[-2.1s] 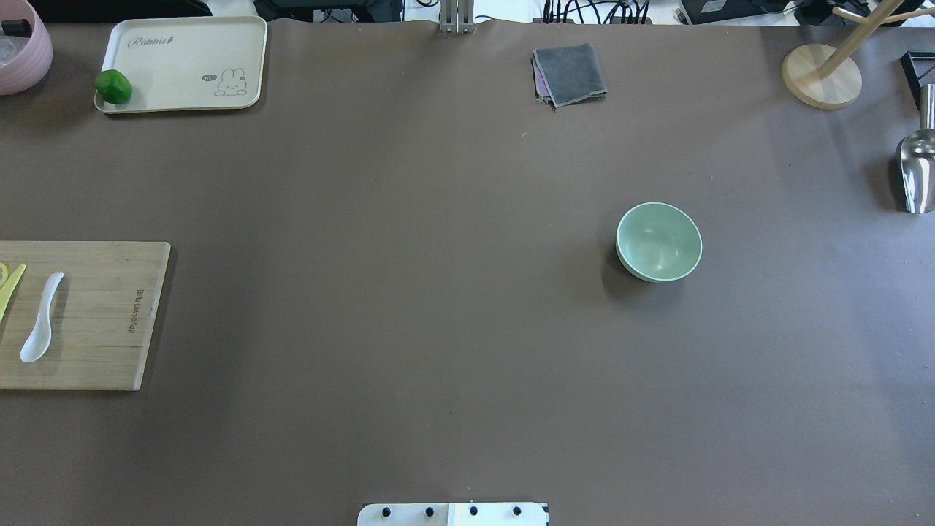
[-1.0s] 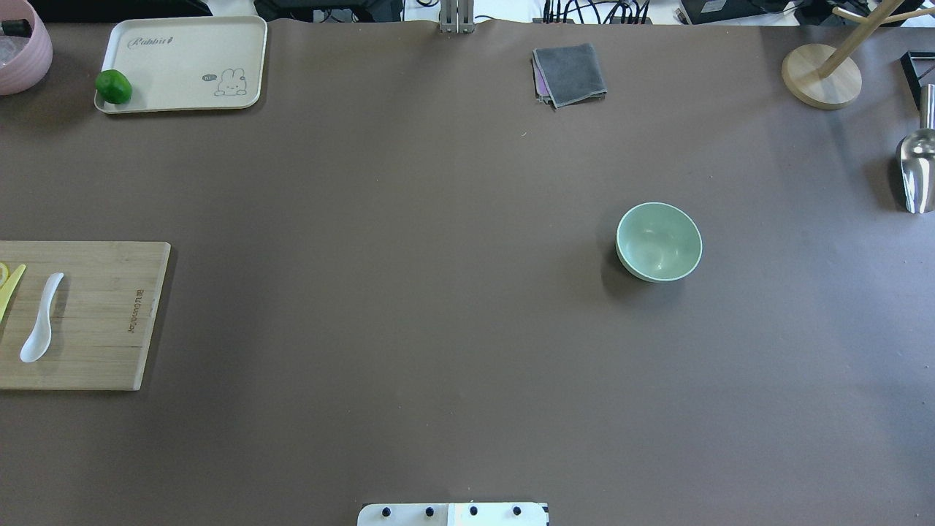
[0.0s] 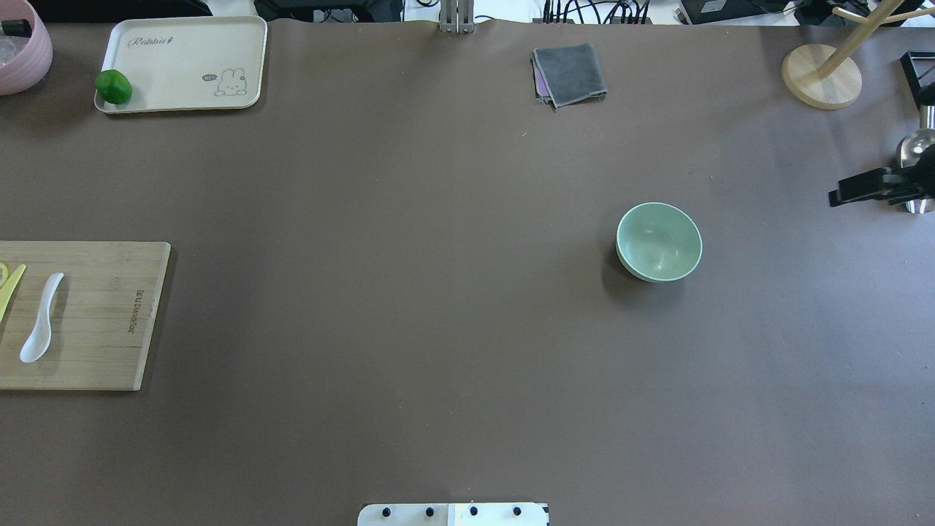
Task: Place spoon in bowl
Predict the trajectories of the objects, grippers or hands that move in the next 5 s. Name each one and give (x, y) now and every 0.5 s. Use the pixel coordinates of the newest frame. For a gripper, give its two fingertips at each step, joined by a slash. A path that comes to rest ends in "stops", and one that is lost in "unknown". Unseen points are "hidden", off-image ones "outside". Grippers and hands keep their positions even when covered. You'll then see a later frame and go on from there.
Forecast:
light green bowl: (659, 243) (659, 243) (645, 243) (586, 244) (477, 249) (441, 251) (428, 251) stops
robot's left gripper: outside outside outside outside outside outside outside/(28, 178) (1, 251)/(54, 245) outside/(45, 277) (21, 294)/(58, 293) (37, 300)/(63, 300)
robot's right gripper: (830, 199)/(886, 198) (680, 222)/(730, 232) (661, 247)/(700, 256) (623, 252)/(626, 253) (511, 259)/(514, 261) (440, 253)/(464, 264) (482, 173)/(535, 192) (656, 114)/(713, 122) (824, 114)/(879, 111) (911, 146)/outside (920, 154)/outside

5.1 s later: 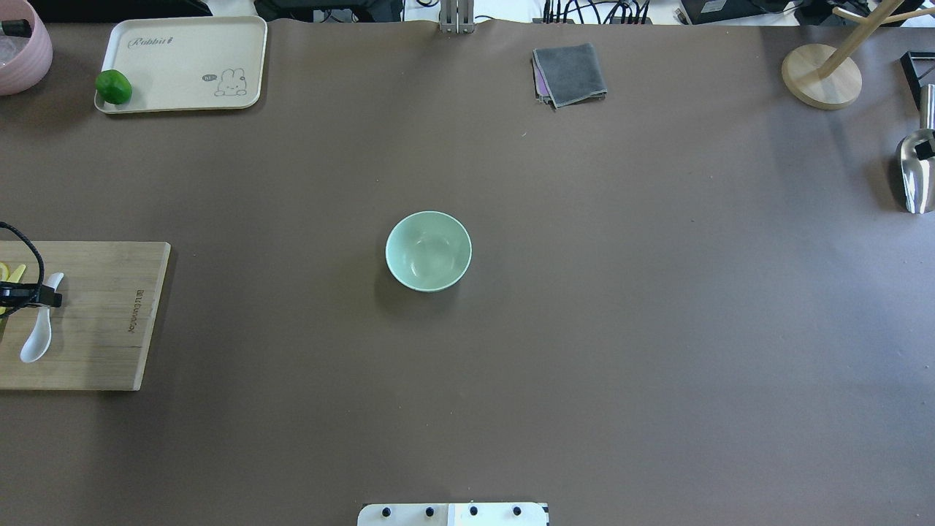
white ceramic spoon: (41, 321) (79, 301) (218, 256) (380, 242) (421, 240) stops
robot's left gripper: (40, 300)/(64, 300) (82, 281)/(91, 281) (219, 220)/(227, 217) (378, 221)/(387, 217) (413, 220)/(422, 216) (371, 222)/(419, 203) (205, 189)/(265, 186) outside outside outside outside
robot's right gripper: (921, 154)/outside (922, 156)/outside (927, 162)/outside (934, 165)/outside outside outside outside outside outside outside outside

